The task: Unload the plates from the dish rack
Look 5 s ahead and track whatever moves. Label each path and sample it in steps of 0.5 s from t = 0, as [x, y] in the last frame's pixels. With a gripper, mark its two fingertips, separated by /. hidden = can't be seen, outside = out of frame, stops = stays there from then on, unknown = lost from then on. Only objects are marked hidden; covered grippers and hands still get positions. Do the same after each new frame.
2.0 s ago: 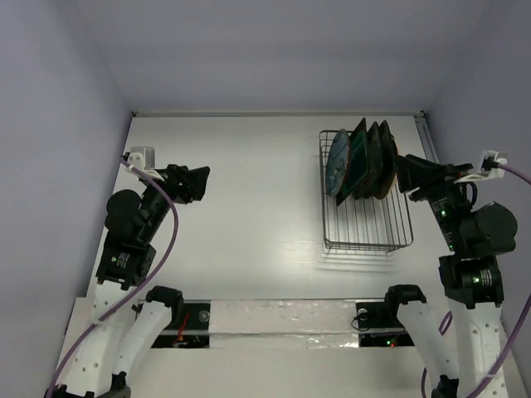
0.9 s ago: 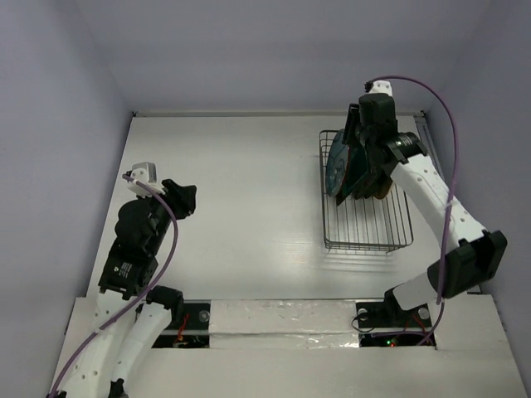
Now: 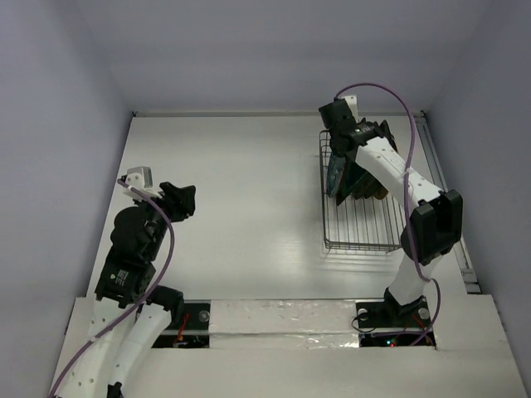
round blue plate: [337, 164] [338, 152] [285, 127] [211, 159] [195, 170] [196, 178] stops
right gripper: [337, 155]/[343, 155] [336, 144]/[341, 144] [304, 128]/[307, 131] [228, 150]/[231, 154] [208, 158]/[211, 161] [208, 168]/[224, 176] [247, 160]/[267, 167] [333, 151]/[352, 156] [353, 156]/[369, 158] [359, 159]/[369, 159] [363, 157]/[368, 157]

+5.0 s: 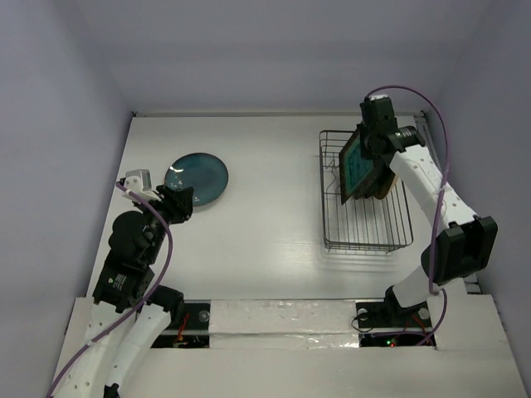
square green plate with brown rim: [356, 162] [354, 131] [269, 187] [263, 219] [263, 223] stops
right gripper: [363, 157]/[368, 157] [369, 148]/[373, 149] [285, 179]/[290, 183] [279, 209]/[283, 213] [280, 215]/[287, 219] [302, 204]/[314, 210] [351, 167]/[366, 171] [371, 148]/[387, 150] [371, 147]/[384, 148] [371, 148]/[380, 148] [372, 146]/[378, 146]

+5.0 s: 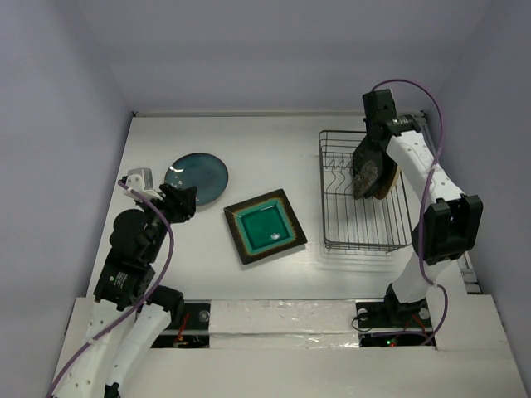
square black floral plate: [368, 161] [368, 145] [305, 163] [266, 193] [258, 212] [260, 218] [267, 221] stops
right gripper: [372, 147]/[377, 147] [382, 137]/[386, 139] [332, 153]/[336, 157] [292, 179]/[296, 183] [283, 197]/[287, 201] [284, 204]/[288, 207] [286, 205]/[297, 213] [296, 187]/[301, 197] [373, 136]/[388, 141] [379, 134]/[393, 138] [379, 141]/[392, 143]

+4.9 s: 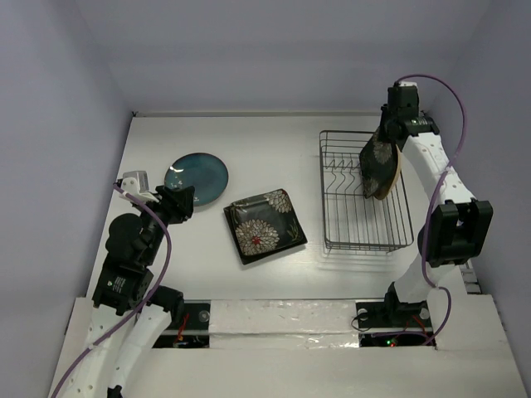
square black floral plate: [378, 160] [377, 160] [377, 158] [362, 136] [270, 187] [256, 209] [258, 214] [264, 221] stops
right gripper: [379, 139]/[392, 142] [377, 152]/[386, 153] [377, 154]/[382, 154] [374, 146]/[378, 148] [284, 183]/[288, 187] [270, 203]/[274, 206] [269, 207]/[274, 210] [273, 211]/[287, 217] [291, 184]/[296, 196] [363, 166]/[383, 170] [368, 170]/[384, 172]

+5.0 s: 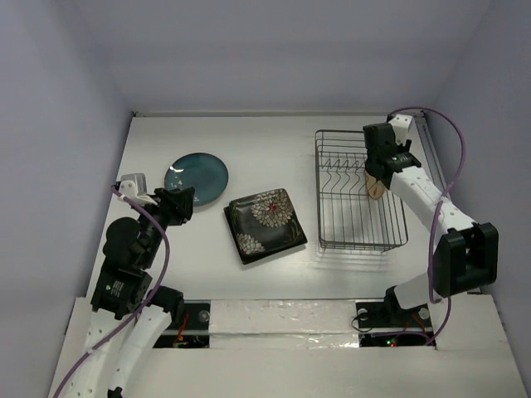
round tan plate with bird: [380, 167] [381, 167] [384, 153] [328, 129] [224, 165] [203, 179] [198, 181] stops
right gripper: [368, 170]/[384, 172] [373, 171]/[379, 172] [376, 158]/[382, 159] [346, 147]/[350, 150] [248, 161]/[252, 164] [226, 176]/[229, 179] [217, 176]/[222, 179] [211, 178]/[230, 183] [220, 175]/[229, 179] [245, 169]/[249, 172] [271, 163]/[274, 166]

